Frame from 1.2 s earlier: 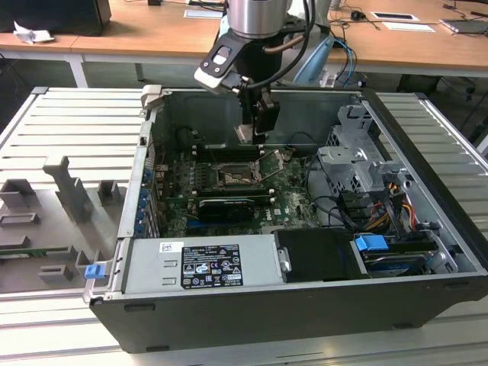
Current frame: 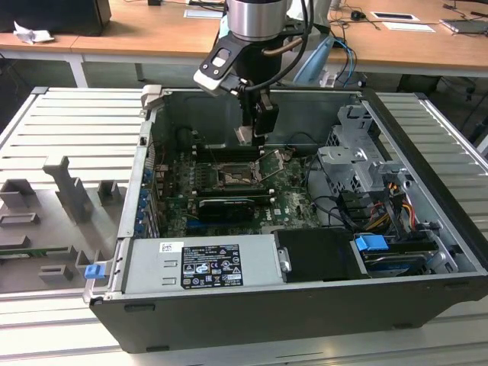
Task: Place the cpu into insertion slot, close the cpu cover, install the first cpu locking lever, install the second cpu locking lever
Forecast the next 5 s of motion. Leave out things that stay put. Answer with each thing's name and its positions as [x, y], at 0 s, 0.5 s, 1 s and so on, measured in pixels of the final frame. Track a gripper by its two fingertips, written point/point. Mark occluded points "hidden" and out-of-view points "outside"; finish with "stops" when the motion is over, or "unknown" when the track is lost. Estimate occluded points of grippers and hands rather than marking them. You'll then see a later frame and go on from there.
square silver CPU: [249, 134] [249, 135] [249, 136] [249, 136] [249, 137] [249, 138] [248, 139] [248, 141] [246, 145] [245, 150] [243, 154]
gripper: [257, 147]/[249, 130] [256, 147]/[249, 131] [256, 148]/[249, 132] [256, 148]/[249, 132] [256, 149]/[249, 133] [256, 150]/[249, 133] [256, 151]/[249, 134] [255, 153]/[249, 136] [252, 157]/[249, 140] [251, 163]/[247, 147] [248, 168]/[244, 152]

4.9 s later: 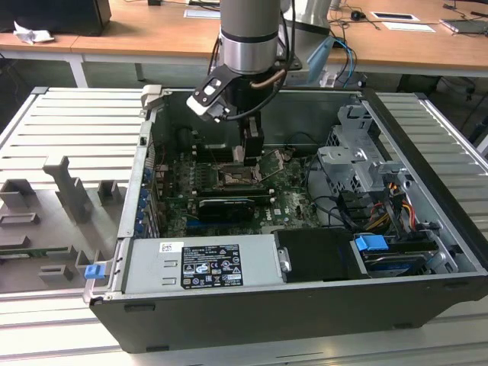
square silver CPU: [244, 153] [241, 158] [238, 163] [237, 167] [236, 170] [236, 171] stops
gripper: [249, 167]/[246, 150] [244, 171]/[241, 154] [242, 175]/[239, 158] [240, 179]/[237, 163] [239, 182]/[236, 166] [238, 182]/[236, 166] [238, 184]/[236, 168] stops

